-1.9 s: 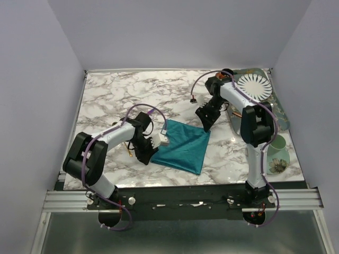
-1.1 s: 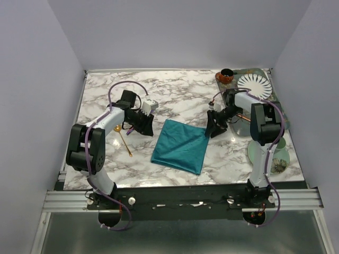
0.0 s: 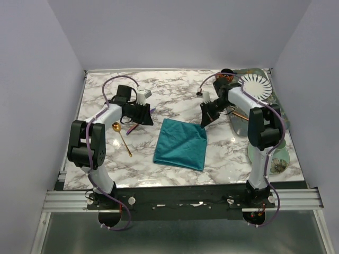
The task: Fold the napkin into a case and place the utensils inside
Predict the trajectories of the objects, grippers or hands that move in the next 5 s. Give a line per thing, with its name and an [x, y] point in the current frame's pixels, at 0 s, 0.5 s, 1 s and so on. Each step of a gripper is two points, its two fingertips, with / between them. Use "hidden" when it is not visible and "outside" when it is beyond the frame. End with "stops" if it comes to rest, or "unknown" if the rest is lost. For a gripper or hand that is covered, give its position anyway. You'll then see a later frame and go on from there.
teal cloth napkin: [181, 144] [181, 146] [181, 148] [181, 150] [182, 152] [183, 155] [183, 155] [183, 155] [183, 155] [183, 157] [183, 158]
robot's left gripper: [149, 122]/[153, 124] [144, 120]/[149, 120] [142, 121]/[147, 121] [150, 109]/[154, 113] [168, 110]/[170, 115] [174, 119]/[174, 124] [173, 125]/[172, 130] [174, 125]/[173, 129] [174, 128]/[174, 128] [169, 136]/[169, 136] [166, 139]/[166, 139]
robot's right gripper: [201, 127]/[201, 127] [197, 137]/[197, 137] [197, 144]/[197, 144] [200, 150]/[200, 150] [200, 151]/[200, 151] [203, 157]/[203, 157] stops

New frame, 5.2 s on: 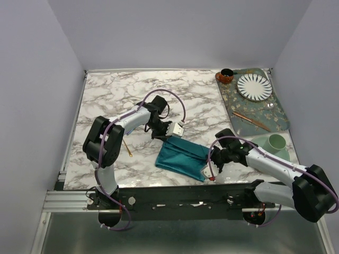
teal cloth napkin: [183, 158] [184, 160] [183, 160] [184, 161] [185, 161] [184, 161] [184, 161] [184, 162] [183, 155] [183, 150] [184, 150]
robot's left gripper: [165, 141]/[165, 141] [165, 143]/[165, 143] [165, 145]/[165, 145] [166, 146]/[166, 146] [164, 149]/[164, 149] [164, 150]/[164, 150] [164, 150]/[164, 150] [164, 151]/[164, 151] [161, 149]/[161, 149] [159, 144]/[159, 146] [171, 129]/[174, 132]
robot's right gripper: [206, 158]/[206, 158] [207, 161]/[206, 159] [209, 159]/[204, 151] [208, 153]/[208, 144] [203, 143]/[205, 141] [204, 154]/[207, 153] [204, 155]/[207, 155] [207, 159]/[207, 159] [205, 152]/[205, 152] [205, 142]/[205, 142] [206, 143]/[206, 143]

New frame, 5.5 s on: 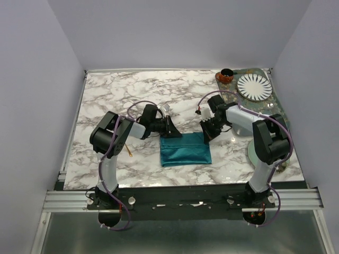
robot's left gripper: [181, 135]/[181, 134] [179, 135]/[179, 135] [179, 135]/[179, 135] [179, 135]/[179, 134] [188, 129]/[189, 129] [198, 134]/[199, 134] [198, 135]/[198, 135] [198, 135]/[198, 135] [191, 136]/[196, 133] [177, 132]/[180, 129] [170, 125]/[173, 124]
robot's right gripper: [206, 143]/[206, 143] [206, 137]/[210, 136] [202, 136]/[206, 136] [206, 142]/[206, 142] [206, 145]/[206, 145] [206, 145]/[206, 145] [204, 137]/[207, 138] [199, 142]/[201, 143] [199, 145]/[201, 146] stops

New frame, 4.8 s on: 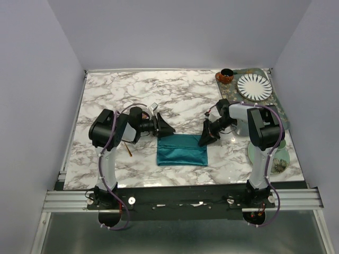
robot's left gripper: [173, 132]/[175, 129] [174, 132]/[177, 139] [170, 161]/[169, 170] [171, 163]/[171, 163] [174, 160]/[174, 160] [177, 146]/[177, 146] [177, 139]/[177, 139] [175, 143]/[175, 143] stops
robot's right gripper: [199, 145]/[201, 146] [200, 145]/[201, 146] [200, 145]/[201, 146] [200, 145]/[201, 146] [201, 148]/[202, 148] [202, 148]/[202, 149] [202, 148]/[202, 148] [201, 149]/[202, 149] [201, 148]/[202, 149] [202, 139]/[204, 140] [204, 131]/[209, 130]

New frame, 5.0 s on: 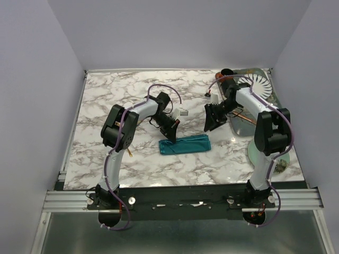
robot's left gripper: [175, 143]/[175, 143] [174, 142]/[174, 142] [169, 138]/[171, 140] [171, 132]/[172, 134] [178, 134]/[179, 137] [184, 141]/[185, 145] [182, 141]/[182, 141] [180, 141]/[180, 141] [178, 141]/[178, 141] [190, 135]/[190, 138] [197, 141]/[198, 146]
robot's right gripper: [204, 131]/[209, 130] [200, 138]/[204, 137] [202, 141]/[202, 141] [201, 142]/[201, 142] [201, 142]/[201, 142] [200, 143]/[200, 143] [199, 143]/[200, 143] [196, 141]/[199, 142] [199, 139]/[200, 140] stops

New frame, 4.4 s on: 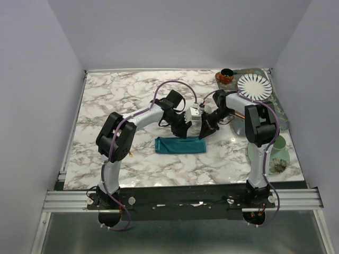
robot's left gripper: [186, 135]/[186, 138] [197, 140]/[197, 144] [197, 142]/[197, 147] [197, 141]/[197, 145] [196, 144]/[196, 144] [196, 145]/[196, 145] [193, 142]/[193, 142] [191, 141]/[191, 141] [191, 141]/[191, 141] [192, 138]/[192, 138] [180, 128]/[182, 132]

